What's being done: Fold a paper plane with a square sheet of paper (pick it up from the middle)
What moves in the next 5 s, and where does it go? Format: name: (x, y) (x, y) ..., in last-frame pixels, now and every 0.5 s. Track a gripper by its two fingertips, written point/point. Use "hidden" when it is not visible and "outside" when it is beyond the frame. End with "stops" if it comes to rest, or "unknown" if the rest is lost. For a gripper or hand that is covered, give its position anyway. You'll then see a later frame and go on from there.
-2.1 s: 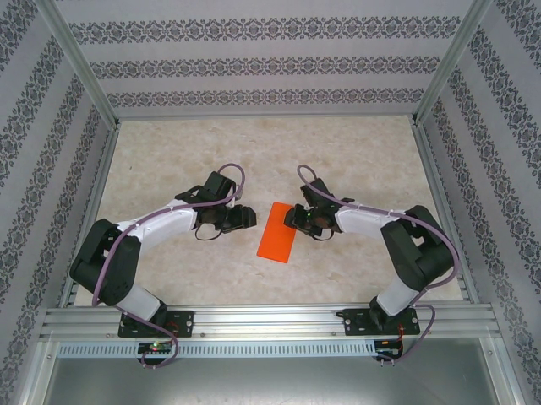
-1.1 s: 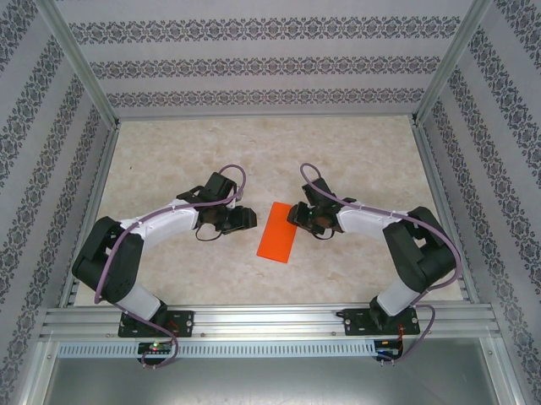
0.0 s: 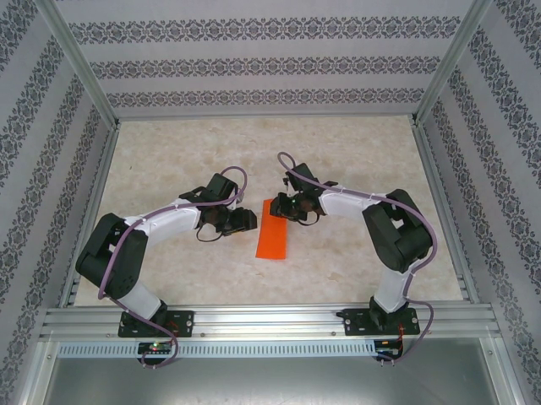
robot's left gripper: (242, 231)/(255, 227) (242, 231)/(254, 227) (241, 225)/(253, 222) (241, 226)/(253, 222) (241, 231)/(254, 227) (244, 238)/(258, 233) (251, 238)/(262, 234) (259, 232)/(268, 228) (268, 225)/(275, 222) (266, 224)/(267, 223) (263, 223)/(265, 222)
robot's right gripper: (272, 213)/(278, 215) (268, 211)/(270, 212) (262, 206)/(264, 207) (272, 208)/(281, 213) (284, 216)/(298, 223) (278, 219)/(287, 223) (281, 225)/(290, 230) (281, 226)/(290, 231) (285, 225)/(294, 230) (293, 221)/(303, 226) (293, 221)/(305, 224)

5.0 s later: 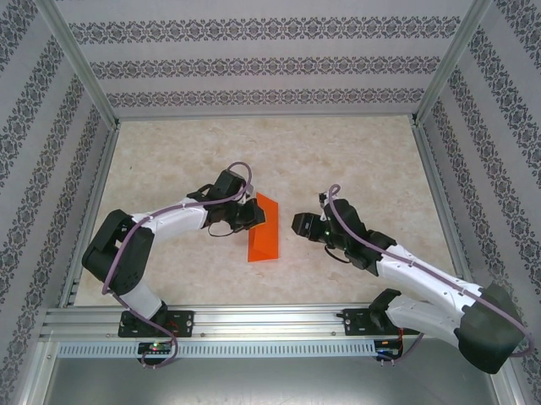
robot's left gripper: (263, 223)/(265, 222) (268, 232)/(269, 232) (267, 232)/(269, 231) (268, 231)/(270, 230) (267, 231)/(270, 231) (262, 230)/(268, 229) (243, 222)/(256, 220) (235, 246)/(243, 244) (245, 251)/(252, 250) (249, 256)/(255, 256) (249, 256)/(255, 255)
robot's right gripper: (293, 221)/(305, 224) (286, 229)/(299, 229) (250, 260)/(266, 252) (250, 263)/(264, 255) (255, 257)/(259, 255) (258, 256)/(258, 256) (262, 253)/(262, 253) (260, 248)/(260, 248) (268, 248)/(268, 248) (273, 246)/(273, 246) (274, 242)/(274, 242)

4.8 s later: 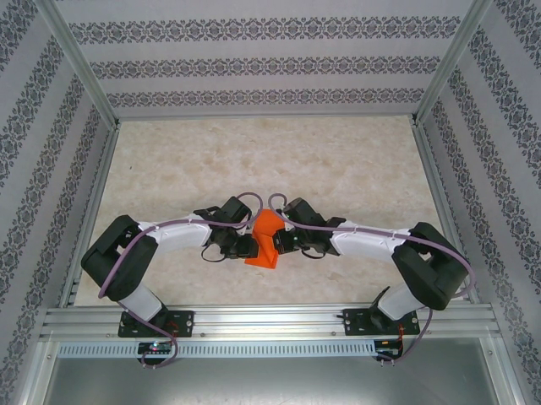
robot's left gripper: (249, 256)/(255, 256) (249, 256)/(255, 255) (249, 255)/(255, 255) (249, 255)/(255, 255) (249, 255)/(255, 254) (249, 247)/(256, 246) (261, 232)/(266, 229) (266, 232)/(271, 230) (263, 238)/(268, 236) stops
robot's right gripper: (275, 243)/(275, 243) (274, 241)/(274, 241) (277, 242)/(277, 242) (277, 242)/(277, 242) (277, 244)/(277, 244) (277, 244)/(277, 244) (276, 243)/(276, 243) (275, 242)/(275, 242) (275, 242)/(275, 242) (273, 233)/(281, 232) (264, 252)/(265, 252)

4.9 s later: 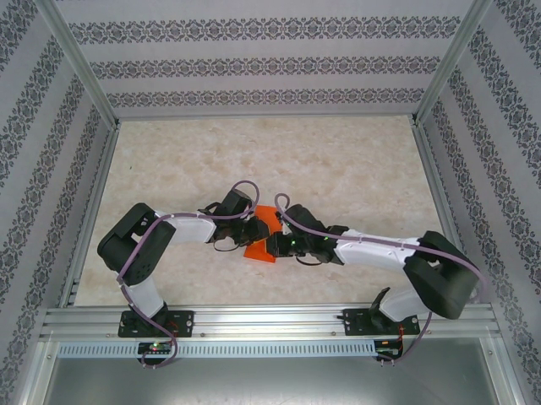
robot's right gripper: (266, 247)/(268, 247) (260, 251)/(261, 251) (265, 256)/(266, 256) (266, 258)/(268, 258) (269, 262)/(271, 263) (271, 264)/(273, 264) (273, 266)/(274, 266) (264, 254)/(265, 254) (266, 259)/(267, 260) stops

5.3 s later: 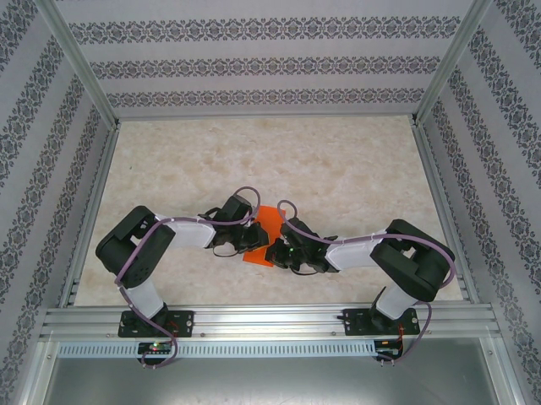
robot's left gripper: (266, 244)/(268, 243) (261, 240)/(263, 238) (251, 231)/(254, 229) (247, 219)/(251, 217) (261, 239)/(264, 237) stops
robot's right gripper: (266, 260)/(266, 260) (266, 260)/(266, 260) (266, 260)/(266, 260) (266, 260)/(266, 260) (266, 260)/(266, 260) (265, 260)/(265, 260) (260, 253)/(260, 253) (260, 252)/(260, 252) (260, 250)/(260, 250) (261, 252)/(261, 252) (264, 257)/(264, 257)

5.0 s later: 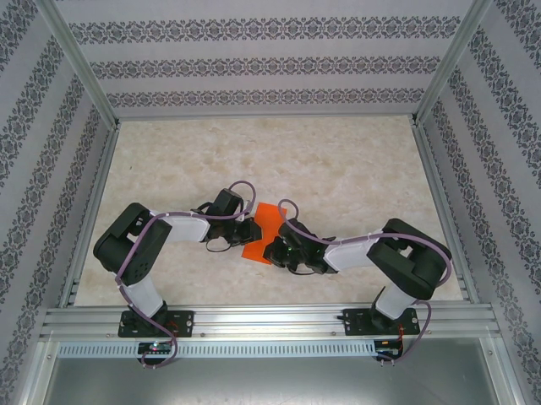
robot's left gripper: (259, 239)/(261, 238) (259, 239)/(261, 238) (259, 239)/(261, 238) (259, 239)/(261, 238) (258, 239)/(261, 238) (258, 239)/(261, 238) (257, 226)/(264, 224) (255, 232)/(260, 231) (253, 237)/(258, 236) stops
robot's right gripper: (264, 257)/(264, 257) (268, 261)/(268, 261) (272, 264)/(273, 265) (273, 254)/(276, 256) (259, 254)/(261, 255) (266, 257)/(269, 259) (277, 242)/(286, 248) (267, 241)/(276, 246) (266, 241)/(275, 247) (262, 238)/(270, 243) (262, 238)/(268, 242)

